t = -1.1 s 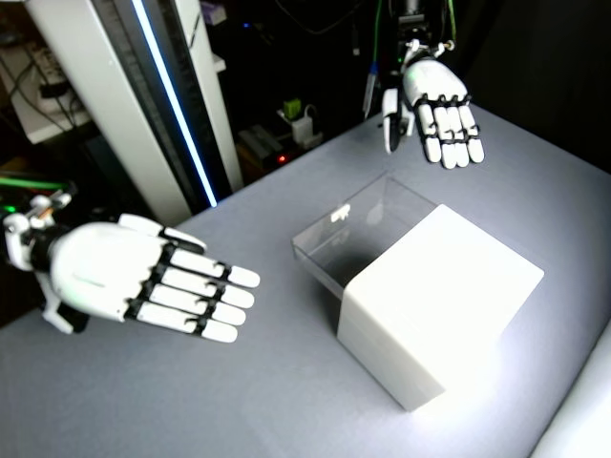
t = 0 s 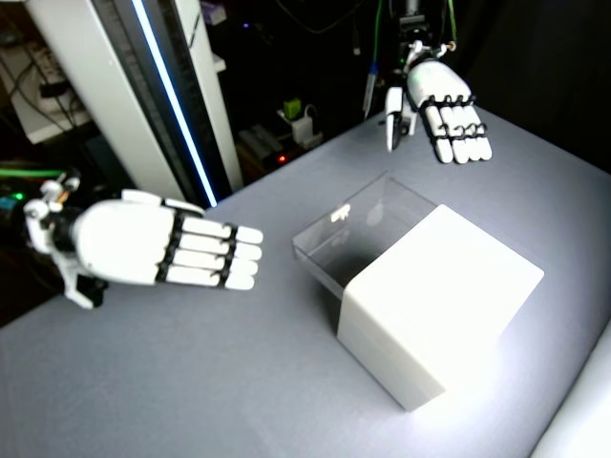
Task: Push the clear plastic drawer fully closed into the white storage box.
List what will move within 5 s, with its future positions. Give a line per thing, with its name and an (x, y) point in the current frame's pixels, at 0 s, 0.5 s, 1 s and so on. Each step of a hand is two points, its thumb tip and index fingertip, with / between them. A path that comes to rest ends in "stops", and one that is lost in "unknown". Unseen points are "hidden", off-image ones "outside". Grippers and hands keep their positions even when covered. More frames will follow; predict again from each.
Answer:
clear plastic drawer: (381, 254) (381, 254) (381, 254) (382, 255) (389, 259) (398, 266) (415, 282) (429, 293) (433, 297) stops
left white robot hand: (203, 212)/(262, 237) (234, 201)/(287, 214) (265, 190)/(312, 192) (291, 181)/(334, 174) (298, 177)/(342, 169) (303, 180)/(348, 172) (316, 192)/(363, 189) (327, 203)/(376, 206) (326, 204)/(377, 208) (301, 181)/(354, 176) (247, 194)/(307, 201)
right white robot hand: (391, 150)/(446, 161) (400, 149)/(451, 159) (408, 148)/(456, 156) (414, 148)/(460, 154) (410, 147)/(462, 153) (412, 146)/(463, 152) (416, 147)/(463, 152) (416, 147)/(463, 151) (417, 146)/(464, 150) (417, 143)/(467, 146) (415, 136)/(472, 135)

